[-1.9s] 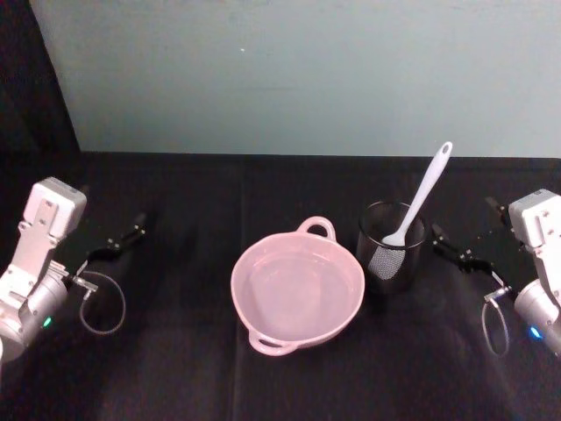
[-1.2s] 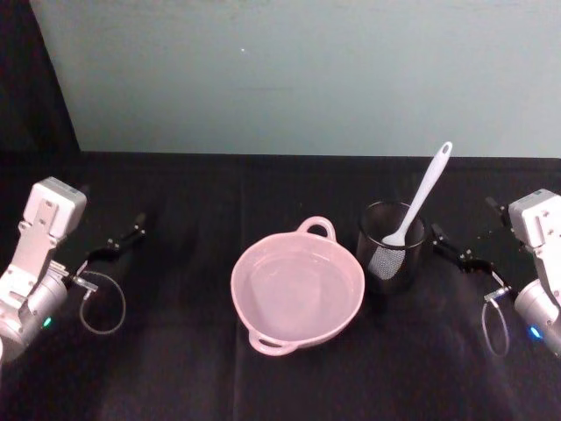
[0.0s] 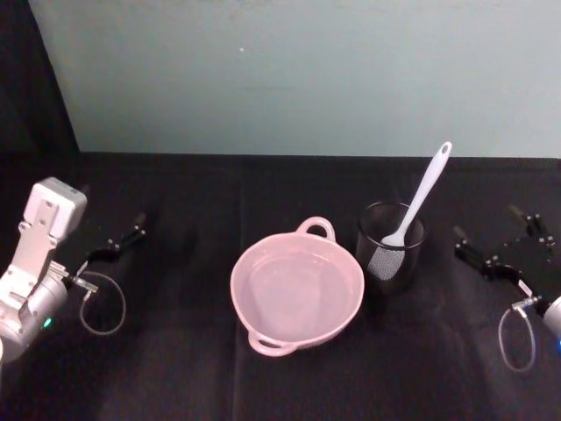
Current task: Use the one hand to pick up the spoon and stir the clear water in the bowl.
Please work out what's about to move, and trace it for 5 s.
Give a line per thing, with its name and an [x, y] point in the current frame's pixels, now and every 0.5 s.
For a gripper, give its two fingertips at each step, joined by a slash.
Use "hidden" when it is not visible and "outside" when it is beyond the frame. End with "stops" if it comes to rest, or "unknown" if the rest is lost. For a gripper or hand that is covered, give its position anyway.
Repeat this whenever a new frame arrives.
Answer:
white spatula spoon: [410, 216] [410, 216] [410, 216] [410, 216] [410, 215] [409, 202] [407, 173] [408, 147] [408, 148] [405, 151] [323, 177]
robot's right gripper: [458, 236]/[511, 215] [434, 190]/[472, 193] [417, 161]/[440, 175] [416, 166]/[435, 174] [421, 172]/[430, 175] [423, 165]/[427, 164] [413, 125]/[419, 122] [413, 102]/[419, 99] [413, 103]/[419, 100] [412, 104]/[418, 101] [318, 137]/[323, 132]

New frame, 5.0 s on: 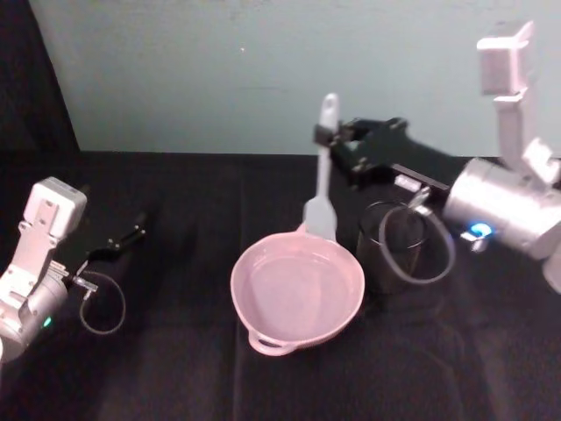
white spatula spoon: [323, 177] [287, 225] [276, 241] [304, 228] [307, 238] [278, 251] [281, 239] [291, 232] [270, 250] [267, 243] [289, 228]
robot's right gripper: [318, 137]/[323, 132] [278, 192]/[283, 186] [261, 211]/[266, 205] [293, 188]/[298, 184] [313, 200]/[319, 195] [266, 228]/[271, 222] [263, 206]/[268, 201] [307, 194]/[312, 189] [276, 222]/[281, 217] [249, 213]/[254, 208] [286, 189]/[291, 184]

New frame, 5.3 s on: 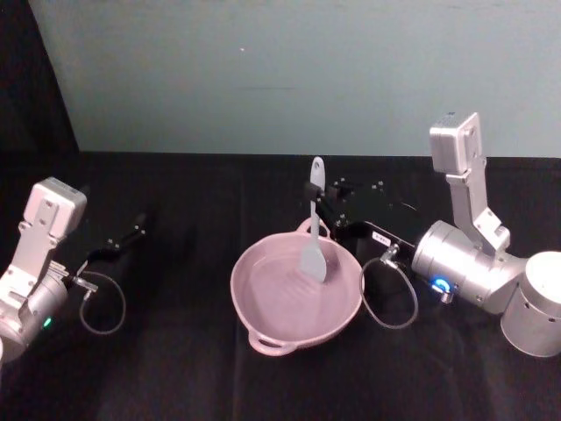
white spatula spoon: [315, 226] [284, 251] [272, 243] [307, 225] [295, 247] [278, 253] [299, 237] [310, 237] [287, 247] [272, 236] [306, 225]
robot's right gripper: [309, 192]/[315, 188] [280, 223]/[285, 218] [254, 212]/[259, 207] [303, 188]/[308, 184] [299, 215]/[304, 210] [264, 225]/[269, 220] [292, 197]/[297, 193] [315, 203]/[320, 198] [259, 230]/[264, 224] [263, 205]/[268, 200] [309, 189]/[314, 185]

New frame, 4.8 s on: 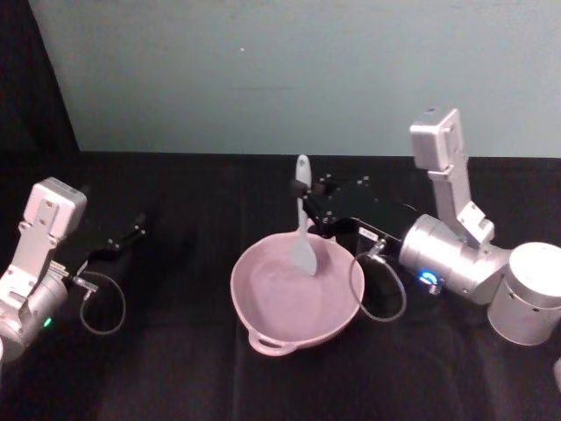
white spatula spoon: [302, 221] [311, 231] [261, 253] [269, 230] [314, 223] [269, 249] [264, 225] [289, 185] [327, 165] [368, 162] [396, 170]
robot's right gripper: [296, 189]/[301, 184] [305, 199]/[311, 194] [253, 222]/[258, 216] [261, 198]/[266, 193] [307, 190]/[313, 185] [263, 220]/[268, 215] [246, 200]/[252, 195] [284, 142]/[290, 136] [327, 115]/[333, 109] [381, 107]/[387, 103] [401, 126]/[406, 123]

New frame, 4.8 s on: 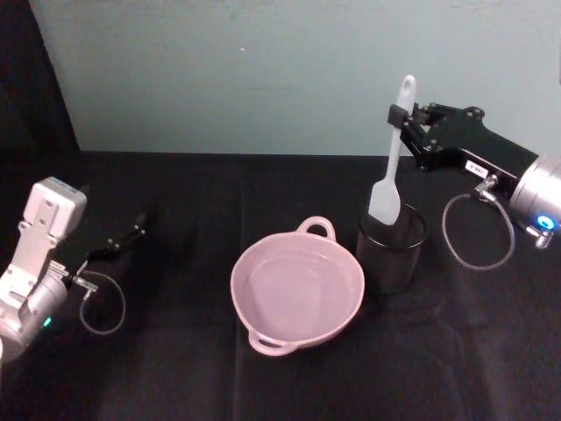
white spatula spoon: [392, 160] [402, 185] [399, 210] [401, 222] [410, 221] [414, 221] stops
robot's right gripper: [394, 117]/[400, 113] [406, 144]/[411, 141] [407, 169]/[412, 167] [413, 181]/[418, 180] [425, 177]/[430, 177] [422, 178]/[440, 177] [424, 199]/[456, 194] [456, 221]/[504, 200] [462, 234]/[512, 211] stops

